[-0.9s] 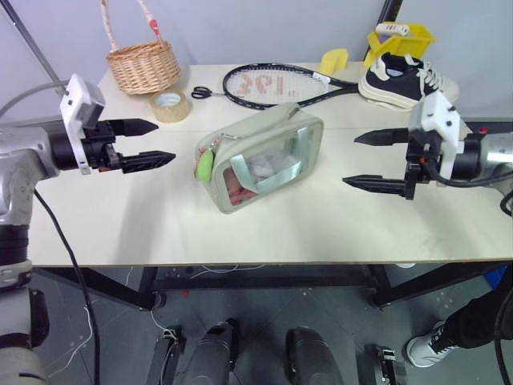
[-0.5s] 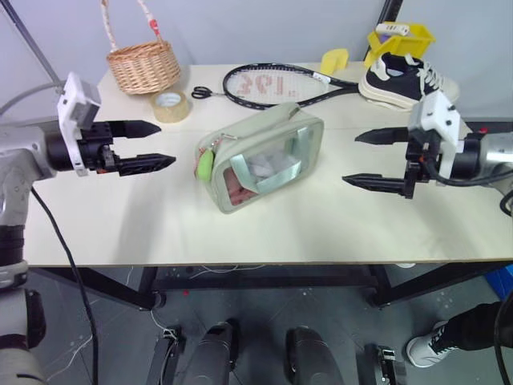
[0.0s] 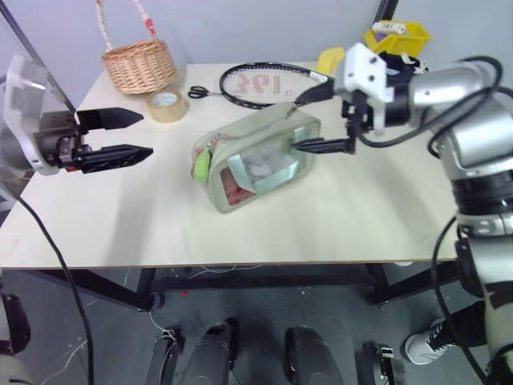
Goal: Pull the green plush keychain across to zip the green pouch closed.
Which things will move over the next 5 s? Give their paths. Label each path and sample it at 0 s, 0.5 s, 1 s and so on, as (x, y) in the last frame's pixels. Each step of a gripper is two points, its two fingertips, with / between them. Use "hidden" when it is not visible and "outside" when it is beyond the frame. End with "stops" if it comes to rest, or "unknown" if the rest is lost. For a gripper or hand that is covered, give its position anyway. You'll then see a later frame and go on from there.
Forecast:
green pouch with clear window: (256, 157) (259, 163) (261, 170) (270, 175) (272, 178) (274, 177) (273, 175) (273, 173) stops
green plush keychain: (201, 165) (197, 163) (192, 162) (197, 165) (199, 169) (199, 169) (199, 165) (199, 159) (199, 154) (234, 131) (251, 132)
left gripper: (144, 117)/(154, 150) (146, 124)/(155, 157) (147, 130)/(157, 165) (150, 134)/(160, 170) (156, 137)/(165, 171) (157, 139)/(166, 172) (166, 140)/(174, 168) (181, 143)/(187, 161) (192, 148)/(197, 154) (228, 124)/(233, 130) (223, 137)/(228, 144)
right gripper: (294, 102)/(290, 146) (285, 121)/(281, 154) (275, 140)/(271, 162) (276, 154)/(272, 169) (274, 158)/(270, 173) (289, 147)/(286, 169) (313, 146)/(309, 168) (320, 152)/(313, 169) (326, 157)/(317, 172) (323, 159)/(313, 172) (323, 159)/(313, 173)

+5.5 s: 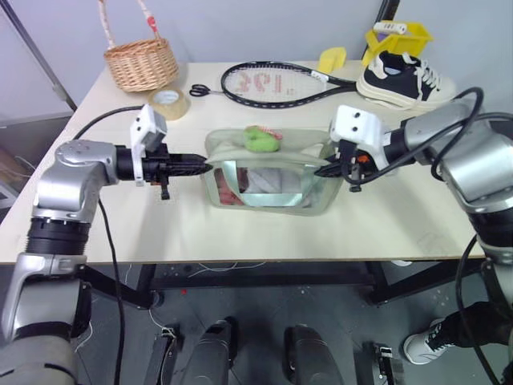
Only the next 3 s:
green pouch with clear window: (273, 171) (276, 173) (278, 176) (277, 180) (277, 184) stops
green plush keychain: (262, 140) (265, 144) (280, 155) (313, 179) (346, 204) (350, 209) (348, 210)
left gripper: (209, 160)/(214, 167) (213, 162)/(218, 168) (214, 163)/(219, 169) (212, 164)/(217, 170) (210, 165)/(216, 171) (201, 162)/(207, 177) (186, 157)/(193, 187)
right gripper: (323, 160)/(313, 173) (289, 134)/(280, 164) (279, 144)/(274, 167) (310, 170)/(306, 186) (341, 196)/(339, 205) (352, 180)/(346, 196) (362, 147)/(348, 176)

